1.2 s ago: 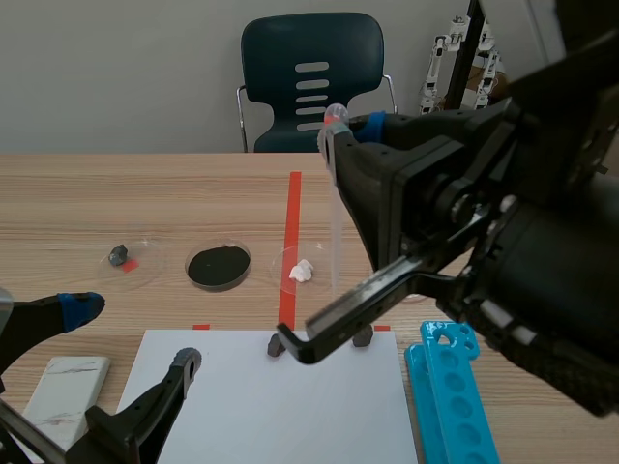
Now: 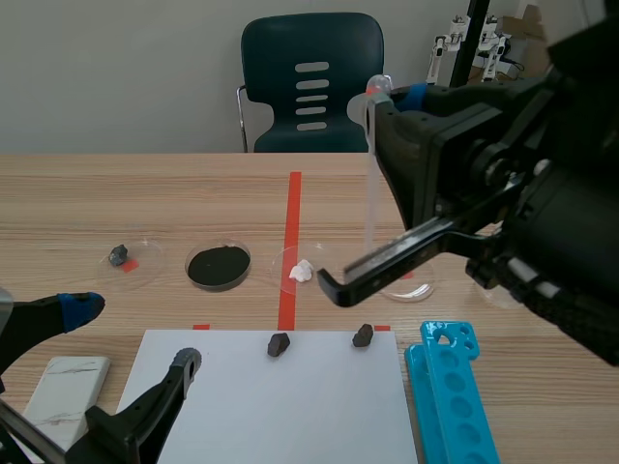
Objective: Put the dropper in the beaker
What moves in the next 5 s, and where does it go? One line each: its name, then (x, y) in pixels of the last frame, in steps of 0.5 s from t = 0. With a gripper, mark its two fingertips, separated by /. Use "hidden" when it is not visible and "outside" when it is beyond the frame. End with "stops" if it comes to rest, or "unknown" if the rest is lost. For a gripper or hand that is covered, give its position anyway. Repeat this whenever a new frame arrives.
clear plastic dropper with red tape: (372, 170) (517, 107) (585, 126) (572, 146) (532, 203) (512, 236) (510, 241) (511, 241) (515, 241) (519, 241) (511, 240)
robot's right gripper: (379, 106)/(383, 105) outside (615, 73)/(617, 72) (599, 87)/(602, 86) (545, 152)/(547, 151) (528, 195)/(529, 195) (514, 203)/(540, 198) (488, 206)/(566, 192) stops

